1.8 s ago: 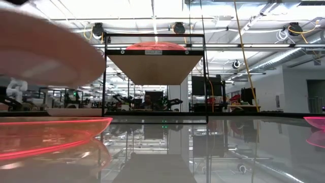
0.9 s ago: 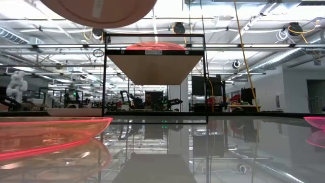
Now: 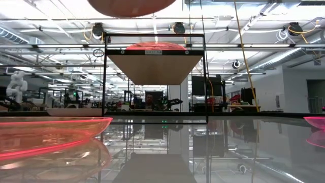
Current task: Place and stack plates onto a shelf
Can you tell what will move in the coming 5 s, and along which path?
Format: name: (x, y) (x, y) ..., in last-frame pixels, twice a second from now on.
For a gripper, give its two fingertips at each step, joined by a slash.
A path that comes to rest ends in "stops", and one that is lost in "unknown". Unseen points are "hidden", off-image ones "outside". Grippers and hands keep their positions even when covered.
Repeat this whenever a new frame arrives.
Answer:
pale pink plate: (132, 2) (143, 3) (146, 21) (152, 40) hidden hidden hidden hidden hidden hidden hidden
robot's left gripper: outside (116, 5)/(115, 5) (122, 26)/(122, 26) (136, 42)/(136, 42) (138, 55)/(138, 56) (140, 55)/(139, 55) (140, 55)/(138, 55) (145, 46)/(142, 46) (147, 42)/(146, 41) (151, 51)/(150, 51) (152, 52)/(152, 52)

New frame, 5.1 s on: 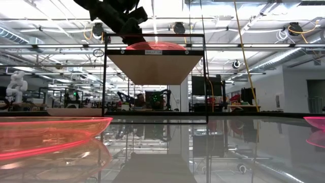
robot's left gripper: (152, 52)/(152, 51) (150, 22)/(150, 21) (133, 35)/(132, 34) (130, 59)/(131, 59) (132, 62)/(132, 62) (134, 61)/(134, 61) (128, 42)/(128, 41) (120, 8)/(116, 3) (116, 1)/outside stops
robot's right gripper: outside outside outside/(231, 4) outside/(232, 5) outside/(232, 5) outside/(232, 5) outside/(242, 10) outside outside outside outside

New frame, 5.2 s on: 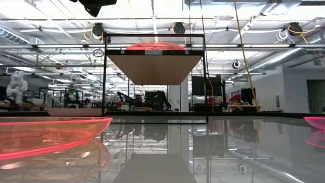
translucent magenta plate: (319, 123) (318, 123) (323, 113) (322, 114) (289, 62) (252, 17) (200, 3) (171, 10) (165, 20) (159, 29) (154, 39)
robot's left gripper: (115, 1)/outside (115, 1)/outside (115, 1)/outside (115, 1)/outside (114, 4)/outside (113, 6)/(109, 2) (113, 6)/(109, 2) (111, 10)/(107, 5) stops
robot's right gripper: outside outside outside outside outside outside outside outside (175, 8)/(175, 8) (167, 18)/(167, 18) (168, 28)/(168, 28)

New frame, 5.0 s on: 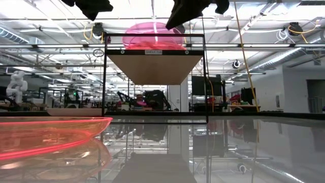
translucent magenta plate: (154, 39) (154, 40) (155, 42) (155, 43) (155, 44) (156, 46) (155, 50) stops
robot's left gripper: (112, 9)/(108, 4) (112, 9)/(108, 4) (112, 9)/(108, 4) (112, 9)/(108, 4) (112, 9)/(108, 4) (112, 9)/(108, 4) (111, 10)/(107, 5) (108, 31)/(107, 29) (89, 66)/(89, 67) (80, 89)/(80, 91) (78, 103)/(82, 107)
robot's right gripper: (168, 28)/(168, 28) (169, 29)/(169, 29) (170, 29)/(167, 28) (173, 4)/(168, 4) (179, 22)/(177, 22) (178, 39)/(178, 39) (179, 36)/(179, 36) outside (247, 16)/(247, 16) (247, 7)/(247, 7) outside

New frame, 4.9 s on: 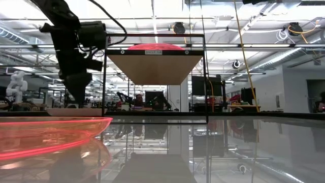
pale pink plate: (76, 112) (76, 112) (76, 112) (76, 112) (75, 103) (85, 71) (104, 49) (134, 41) (153, 39) (154, 44) (154, 47)
robot's left gripper: (80, 101)/(83, 105) (81, 104)/(85, 108) (76, 110)/(77, 113) (76, 113)/(76, 114) (84, 105)/(84, 105) (86, 76)/(86, 76) (106, 37)/(106, 37) (130, 32)/(130, 32) (146, 42)/(146, 42) (149, 44)/(149, 45) (149, 44)/(148, 45)

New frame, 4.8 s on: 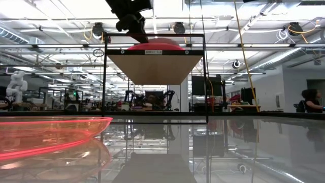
robot's left gripper: (149, 45)/(148, 45) (150, 44)/(149, 44) (150, 38)/(151, 38) outside outside outside outside outside (37, 100)/(31, 97) (11, 108)/(9, 104) outside
robot's right gripper: outside outside outside (243, 0)/(243, 0) outside (207, 19)/(207, 19) (187, 37)/(187, 37) (168, 76)/(168, 76) (177, 104)/(177, 104) (181, 112)/(181, 112) (183, 114)/(183, 114)

